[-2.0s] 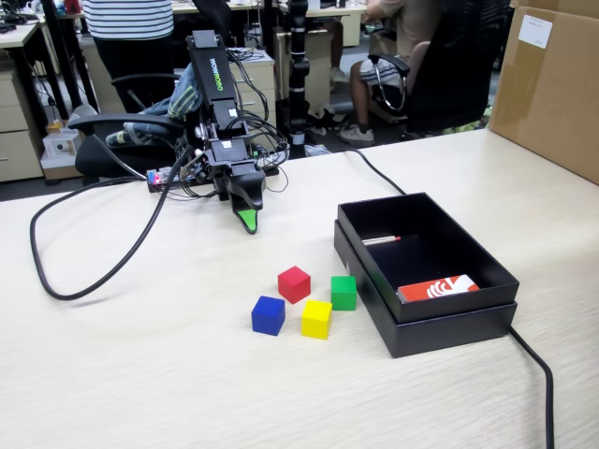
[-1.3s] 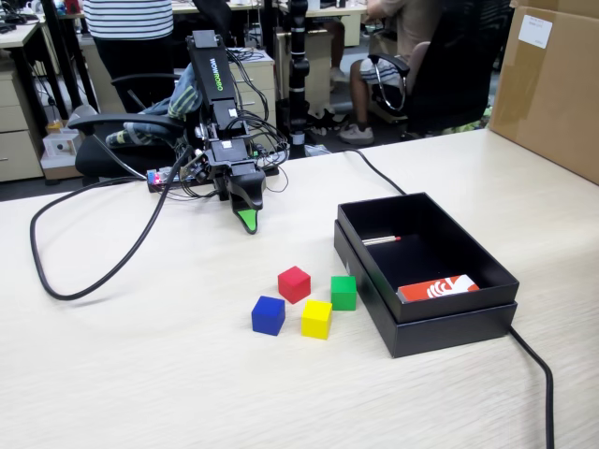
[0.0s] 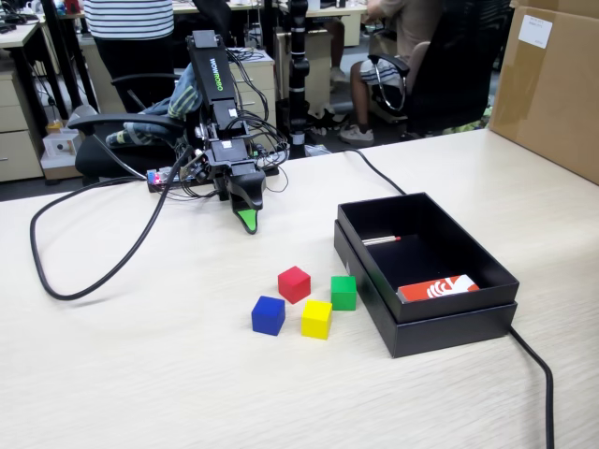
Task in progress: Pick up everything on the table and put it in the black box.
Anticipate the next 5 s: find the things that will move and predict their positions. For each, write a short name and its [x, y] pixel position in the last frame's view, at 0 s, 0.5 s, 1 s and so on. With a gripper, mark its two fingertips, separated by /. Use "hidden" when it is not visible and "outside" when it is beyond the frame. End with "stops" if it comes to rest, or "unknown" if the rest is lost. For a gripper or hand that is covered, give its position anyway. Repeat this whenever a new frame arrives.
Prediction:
red cube: [294, 284] [294, 284] [294, 284] [294, 284] [294, 284] [293, 284] [291, 282] [290, 249] [369, 210] [394, 220] [401, 243]
black robot gripper: [252, 233]/[257, 210] [252, 233]/[257, 210] [252, 233]/[257, 210] [252, 233]/[257, 210] [262, 232]/[270, 224] [272, 239]/[284, 245] [287, 271]/[303, 289] [290, 247]/[304, 264] [365, 209]/[388, 220] [336, 213]/[349, 222] [277, 228]/[273, 236]

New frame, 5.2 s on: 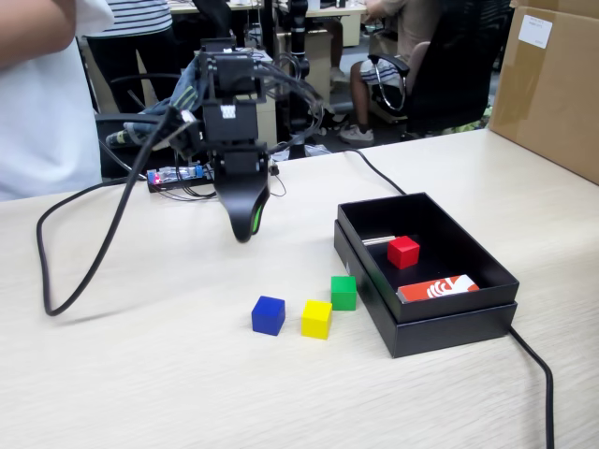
blue cube: [269, 315] [269, 308] [269, 301] [299, 267] [365, 218] [377, 252] [376, 261] stops
yellow cube: [316, 319] [316, 319] [316, 319] [316, 319] [316, 319] [316, 319] [316, 319] [316, 319] [330, 279] [346, 230] [363, 193]
black robot gripper: [254, 234]/[243, 241] [259, 257]/[251, 269] [264, 280]/[259, 297] [296, 265]/[300, 283] [358, 217]/[376, 230] [370, 225]/[392, 231] [358, 197]/[383, 189] [312, 267]/[335, 281] [318, 253]/[339, 269] [337, 218]/[357, 230] [351, 191]/[371, 199]

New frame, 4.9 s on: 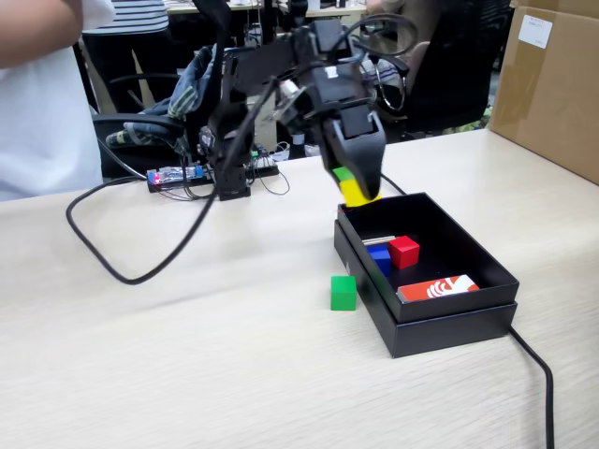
yellow cube: [359, 190] [375, 204] [391, 219] [407, 233] stops
green cube: [343, 293] [343, 293] [343, 293] [343, 293] [342, 291] [341, 290] [354, 259] [376, 208] [381, 238] [382, 243] [382, 243]
black robot gripper: [352, 191]/[372, 199] [347, 193]/[367, 198] [341, 196]/[363, 197] [336, 198]/[358, 195] [336, 235]/[353, 242] [336, 272]/[348, 288] [348, 257]/[362, 275] [369, 209]/[387, 222] [374, 237]/[394, 250] [347, 178]/[377, 169] [251, 189]/[261, 177]

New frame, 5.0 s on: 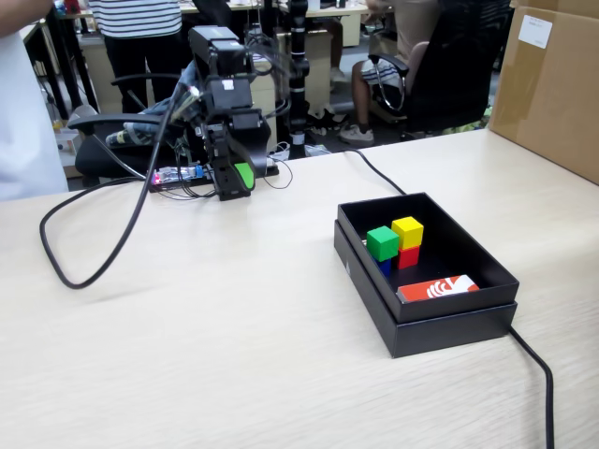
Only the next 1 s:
black robot gripper: [251, 189]/[261, 177] [249, 233]/[258, 210] [250, 235]/[256, 210]

